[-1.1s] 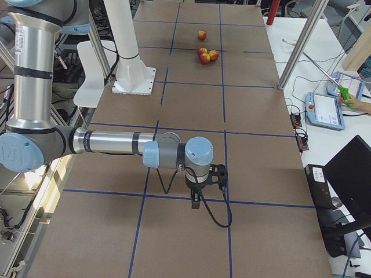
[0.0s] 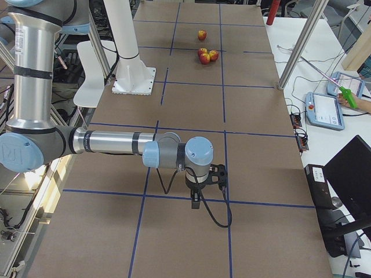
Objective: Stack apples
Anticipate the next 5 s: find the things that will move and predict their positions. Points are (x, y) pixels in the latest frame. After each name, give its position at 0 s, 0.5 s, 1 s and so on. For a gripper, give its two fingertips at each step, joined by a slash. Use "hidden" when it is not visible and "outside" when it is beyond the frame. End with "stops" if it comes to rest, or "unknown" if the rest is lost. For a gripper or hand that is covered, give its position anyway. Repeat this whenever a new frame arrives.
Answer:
red-yellow apple: (202, 35) (202, 35) (202, 35) (202, 35) (202, 35) (202, 33) (204, 29) (206, 32) (208, 40) (207, 47) (207, 48)
right gripper: outside outside (205, 26)/(205, 23) (204, 31)/(204, 27) (203, 35)/(203, 31) (203, 35)/(203, 31) (205, 31)/(204, 27) (208, 34)/(207, 31) (210, 41)/(208, 38) (209, 49)/(208, 45) (212, 44)/(210, 40)

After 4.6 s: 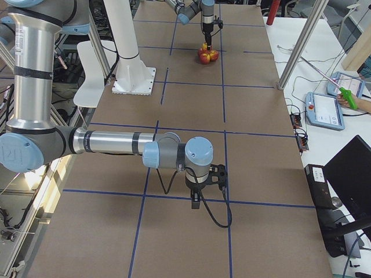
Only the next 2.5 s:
right gripper: (209, 50)/(208, 46) (212, 43)/(211, 39) (215, 36)/(214, 32) (217, 30)/(216, 25) outside outside

